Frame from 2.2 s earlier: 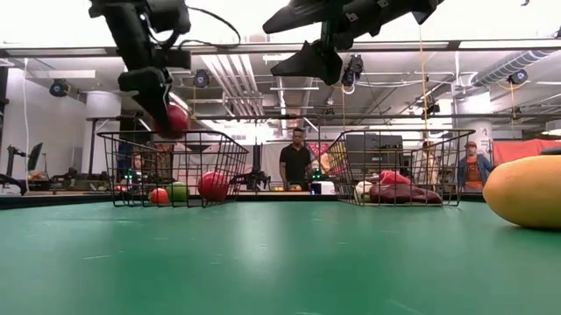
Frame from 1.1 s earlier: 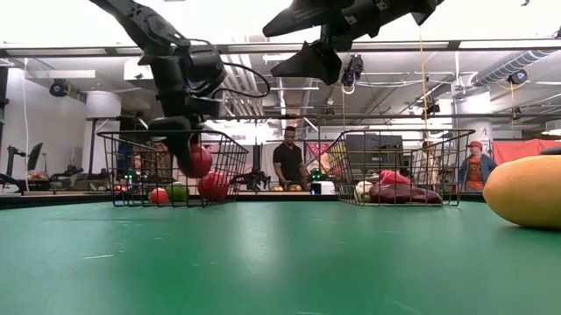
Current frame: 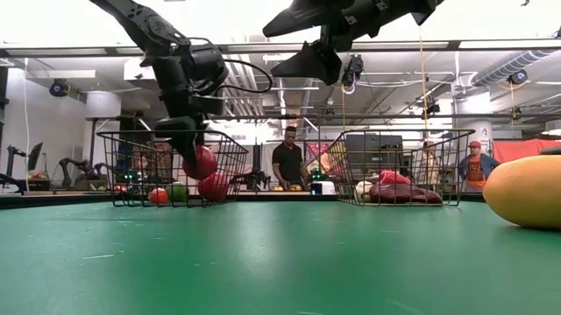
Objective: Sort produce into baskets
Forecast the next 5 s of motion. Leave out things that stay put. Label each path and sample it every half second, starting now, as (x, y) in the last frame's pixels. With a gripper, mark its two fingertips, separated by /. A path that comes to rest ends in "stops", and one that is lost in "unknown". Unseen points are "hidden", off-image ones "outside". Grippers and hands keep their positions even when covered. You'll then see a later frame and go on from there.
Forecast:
red apple: (200, 163) (205, 180) (205, 186) stops
yellow mango: (535, 192) (535, 192) (535, 192) (535, 192) (535, 192) (535, 192) (535, 192) (491, 160) (437, 119) (382, 78) (291, 66)
robot's left gripper: (203, 158)/(196, 166) (202, 156)/(195, 167) (212, 113)/(209, 118) (215, 74)/(212, 64) (180, 79)/(170, 60) (197, 42)/(182, 19) (199, 42)/(188, 24) (200, 42)/(193, 25) (196, 54)/(191, 34) (193, 60)/(191, 35) (204, 18)/outside
robot's right gripper: (265, 35)/(272, 73) (266, 36)/(273, 74) (264, 32)/(271, 71) (273, 39)/(283, 80) (394, 53)/(409, 95) (523, 70)/(545, 96) (541, 170)/(556, 170) (529, 199)/(541, 193) (537, 187)/(539, 187) (369, 73)/(383, 94) (276, 28)/(287, 46)

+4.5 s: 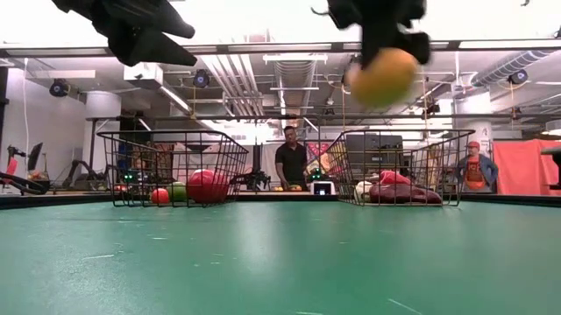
yellow mango: (382, 78) (291, 66) (215, 68) (200, 128) (173, 180) (173, 190) stops
robot's left gripper: (193, 60)/(191, 35) (204, 18)/outside (142, 12)/outside (103, 31)/(99, 12) (38, 66)/(33, 46) outside outside outside outside outside outside
robot's right gripper: (369, 73)/(383, 94) (276, 28)/(287, 46) (202, 65)/(217, 72) (190, 109)/(209, 113) (203, 98)/(223, 103) (202, 75)/(220, 86) (195, 63)/(213, 77) stops

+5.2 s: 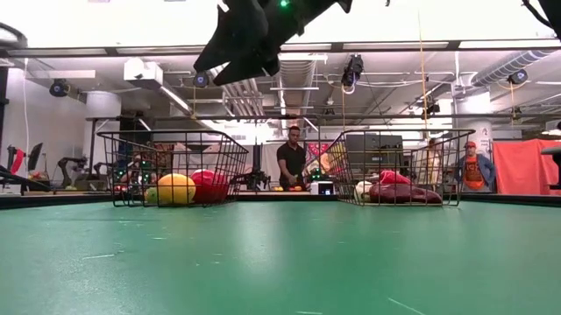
orange bell pepper: hidden hidden (63, 38) (130, 36) (197, 34) (232, 21) (232, 19) (227, 34) (226, 52) (246, 24) (252, 14)
robot's left gripper: outside outside (99, 81)/(86, 92) (150, 97)/(143, 110) (217, 63)/(221, 41) (249, 39)/(251, 14) (254, 6)/outside (217, 65)/(227, 65) (226, 72)/(234, 66) (263, 34)/(263, 5) (271, 14)/outside
robot's right gripper: (199, 68)/(216, 82) (245, 76)/(256, 90) (364, 102)/(364, 111) (415, 120)/(409, 123) (352, 64)/(344, 85) (304, 24)/(306, 51) (298, 26)/(314, 46) (365, 65)/(378, 64) (367, 59)/(381, 61) (339, 58)/(347, 58) outside

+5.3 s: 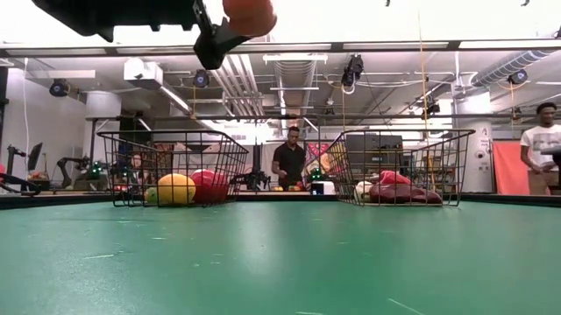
orange bell pepper: (250, 12) (252, 12) (252, 15) (251, 13) (250, 12) (251, 13) (252, 13) (268, 27) (306, 58) (344, 90) (374, 151)
robot's left gripper: (267, 22)/outside (269, 21)/outside (267, 24)/outside (268, 17)/outside (268, 15)/outside (268, 15)/outside (269, 18)/outside (269, 24)/outside (267, 46)/outside (260, 68)/(254, 16) (265, 55)/outside
robot's right gripper: outside (258, 7)/outside outside outside outside outside outside outside (260, 13)/(264, 12) (327, 87)/(335, 78) (361, 143)/(379, 144)

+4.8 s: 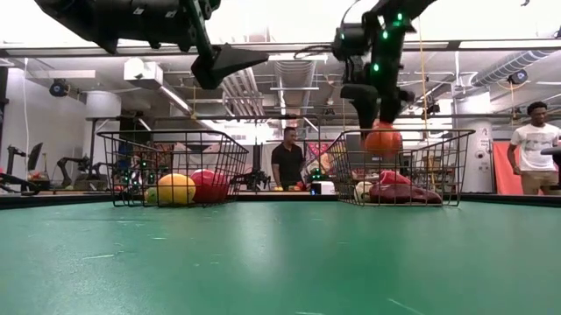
orange bell pepper: (383, 140) (369, 166) (386, 180) (382, 182) stops
dark red apple: hidden hidden hidden hidden hidden hidden hidden (519, 155) (344, 76) (225, 52) (198, 102)
robot's left gripper: (265, 53)/outside (265, 58)/(254, 0) (262, 69)/(252, 16) (264, 75)/(254, 24) (264, 74)/(253, 25) (264, 73)/(252, 26) (265, 70)/(252, 25) (268, 53)/(253, 4) outside outside outside
robot's right gripper: (365, 135)/(381, 133) (360, 143)/(380, 144) (372, 90)/(392, 99) (441, 41)/(470, 63) outside outside outside outside (281, 61)/(298, 88) (210, 59)/(225, 68) (190, 104)/(207, 110)

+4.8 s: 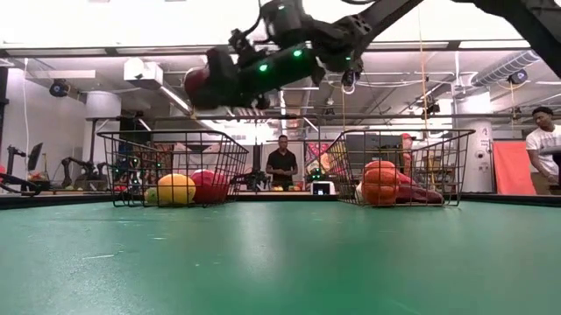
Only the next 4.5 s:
yellow mango: (176, 190) (162, 189) (148, 189) (139, 188) stops
dark red apple: (202, 87) (192, 125) (182, 164) (176, 187) stops
robot's left gripper: outside outside outside (198, 19)/outside (208, 64)/(203, 24) (220, 70)/(218, 32) (225, 66)/(221, 28) (231, 51)/(226, 14) stops
robot's right gripper: (194, 92)/(211, 99) (191, 105)/(209, 112) (192, 108)/(213, 115) (251, 87)/(266, 101) (382, 83)/(386, 100) (558, 51)/(551, 64) outside outside outside outside

